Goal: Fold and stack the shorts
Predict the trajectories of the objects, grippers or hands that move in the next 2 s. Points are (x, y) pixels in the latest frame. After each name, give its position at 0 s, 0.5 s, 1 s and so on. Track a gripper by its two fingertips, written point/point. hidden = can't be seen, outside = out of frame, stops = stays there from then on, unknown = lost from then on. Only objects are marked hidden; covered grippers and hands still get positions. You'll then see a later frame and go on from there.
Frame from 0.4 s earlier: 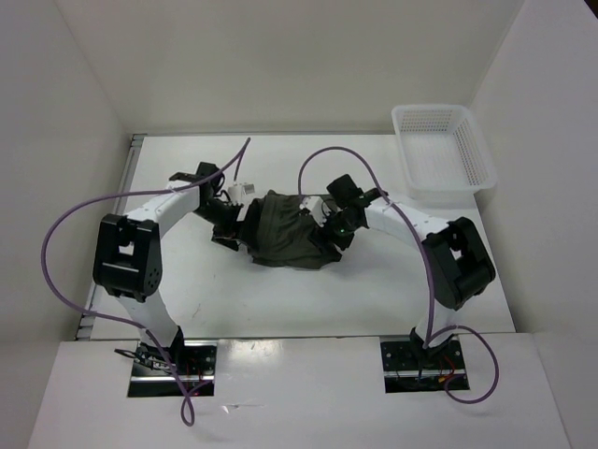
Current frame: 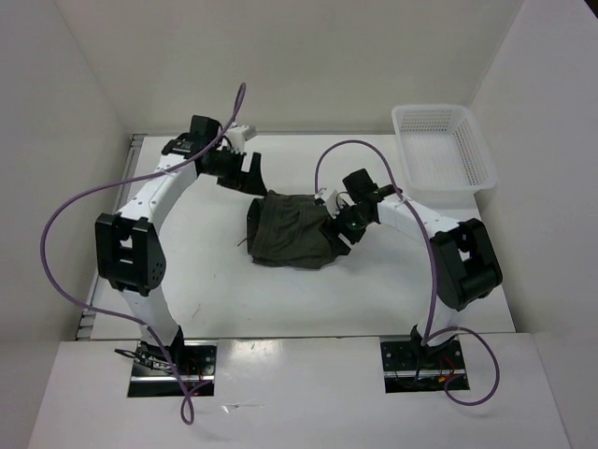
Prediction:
robot's left gripper: (247, 189)/(267, 194) (268, 205)/(274, 206) (263, 197)/(264, 197) (246, 188)/(267, 193) (131, 194)/(167, 193)
robot's right gripper: (333, 254)/(345, 237) (333, 250)/(341, 241) (335, 239)/(335, 239) (329, 231)/(345, 207) (390, 192)/(427, 177)

